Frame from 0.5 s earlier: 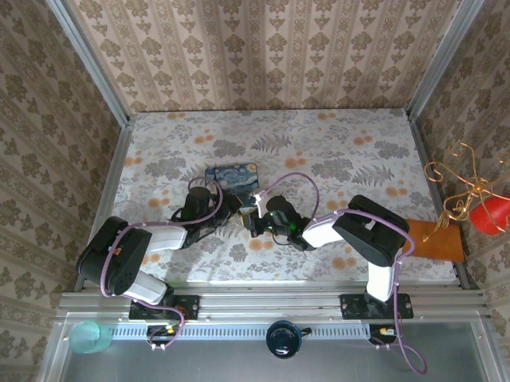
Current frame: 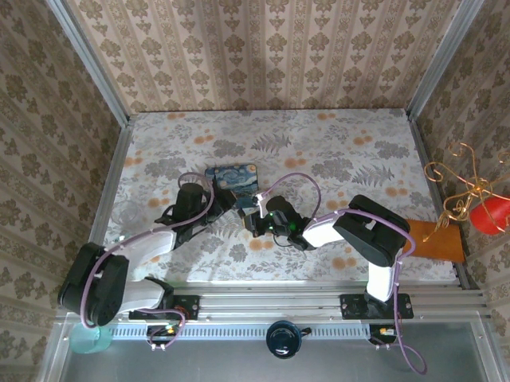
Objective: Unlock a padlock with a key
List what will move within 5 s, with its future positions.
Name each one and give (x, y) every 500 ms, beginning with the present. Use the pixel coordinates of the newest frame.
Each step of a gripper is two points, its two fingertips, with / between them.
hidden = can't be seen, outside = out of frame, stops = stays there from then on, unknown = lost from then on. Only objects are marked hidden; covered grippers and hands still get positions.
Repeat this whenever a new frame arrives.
small black padlock with key: hidden hidden (232, 202) (233, 201) (234, 200) (233, 200) (233, 200) (234, 201) (238, 199) (242, 196) (247, 193)
robot's left gripper: (225, 206)/(236, 196) (207, 198)/(224, 191) (204, 196)/(222, 190) (206, 195)/(222, 190) (208, 194)/(223, 188) (208, 194)/(222, 188) (208, 194)/(222, 188) (209, 194)/(223, 188) (210, 194)/(224, 188) (215, 196)/(227, 189) (220, 197)/(232, 191)
robot's right gripper: (243, 217)/(245, 216) (251, 212)/(256, 211) (241, 206)/(249, 204) (239, 197)/(249, 195) (237, 204)/(249, 201) (233, 208)/(244, 204) (234, 206)/(242, 204) (235, 206)/(239, 205) (233, 202)/(236, 203) (240, 200)/(243, 201) (243, 194)/(245, 196)

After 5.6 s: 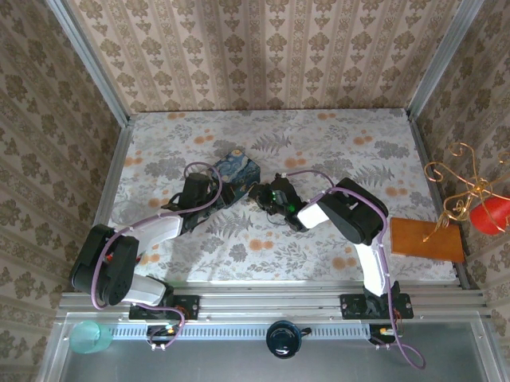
small black padlock with key: (253, 189) (257, 201) (263, 210) (269, 219) (274, 227) stops
robot's left gripper: (220, 198)/(232, 191) (200, 193)/(218, 187) (179, 198)/(201, 196) (176, 202)/(199, 201) (174, 202)/(196, 200) (165, 203)/(189, 199) (146, 200)/(175, 191) (148, 191)/(178, 187) (154, 181)/(182, 181) (150, 178)/(178, 176) (151, 178)/(179, 177)
robot's right gripper: (250, 189)/(252, 191) (254, 201)/(256, 202) (264, 217)/(267, 217) (273, 224)/(277, 224) (276, 224)/(282, 223) (277, 217)/(285, 215) (288, 178)/(304, 172) (316, 174)/(338, 169) (329, 177)/(354, 171) (336, 176)/(365, 173) (337, 178)/(365, 176)

